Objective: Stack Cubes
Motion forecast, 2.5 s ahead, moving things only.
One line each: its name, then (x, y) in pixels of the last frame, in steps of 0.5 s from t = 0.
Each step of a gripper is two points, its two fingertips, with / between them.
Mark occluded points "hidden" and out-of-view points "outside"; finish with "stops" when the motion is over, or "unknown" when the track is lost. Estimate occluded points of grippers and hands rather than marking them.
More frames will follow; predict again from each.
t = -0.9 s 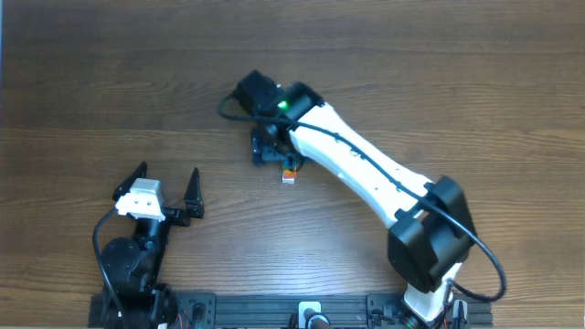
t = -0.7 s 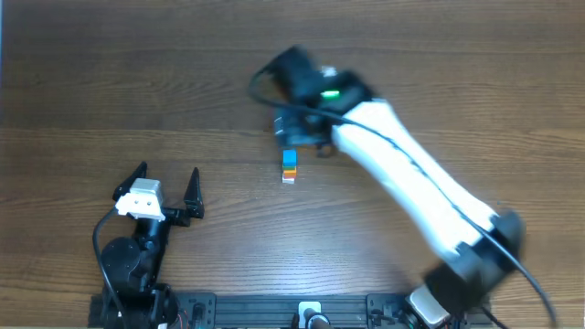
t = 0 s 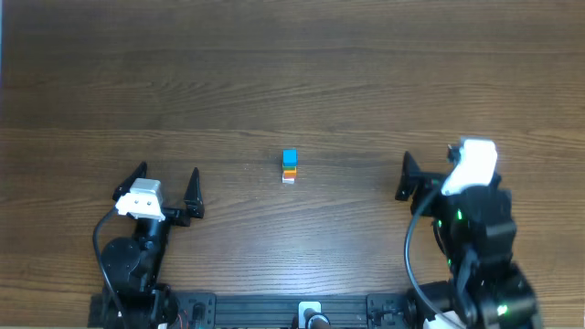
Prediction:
robot's right gripper: (408, 155)/(463, 160) (401, 165)/(452, 165) stops

